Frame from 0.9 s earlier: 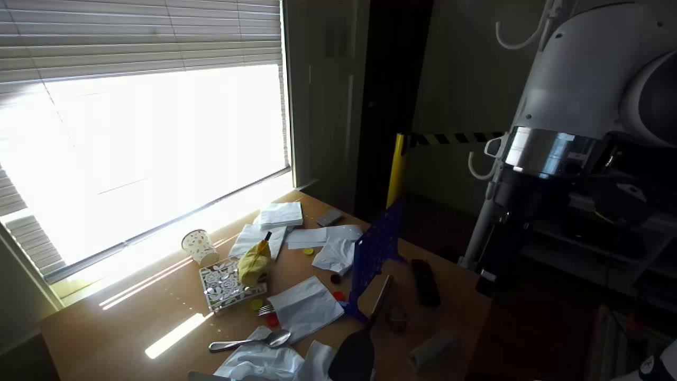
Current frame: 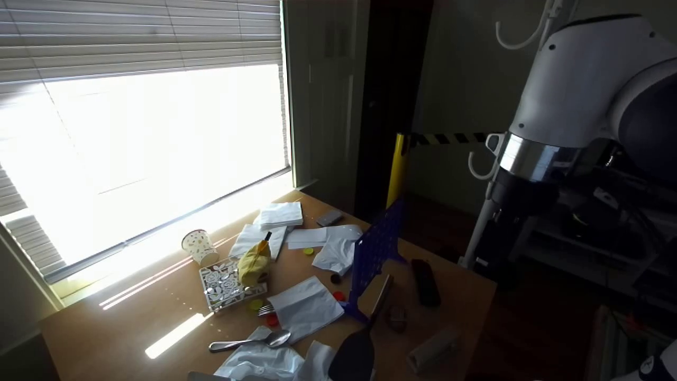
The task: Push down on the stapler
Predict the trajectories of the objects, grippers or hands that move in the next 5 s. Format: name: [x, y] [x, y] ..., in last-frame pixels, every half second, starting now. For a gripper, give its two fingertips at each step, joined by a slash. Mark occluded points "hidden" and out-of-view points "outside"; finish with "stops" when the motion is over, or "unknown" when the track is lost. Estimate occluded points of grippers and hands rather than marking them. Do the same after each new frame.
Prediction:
gripper: [500, 247]/[480, 269] [504, 239]/[482, 260] [501, 248]/[481, 267] [497, 252]/[483, 274] [477, 256]/[472, 284] [474, 272]/[469, 299] [474, 266]/[463, 289] [465, 268]/[445, 284] [466, 298]/[444, 315] [471, 322]/[462, 348] [463, 325]/[462, 343]

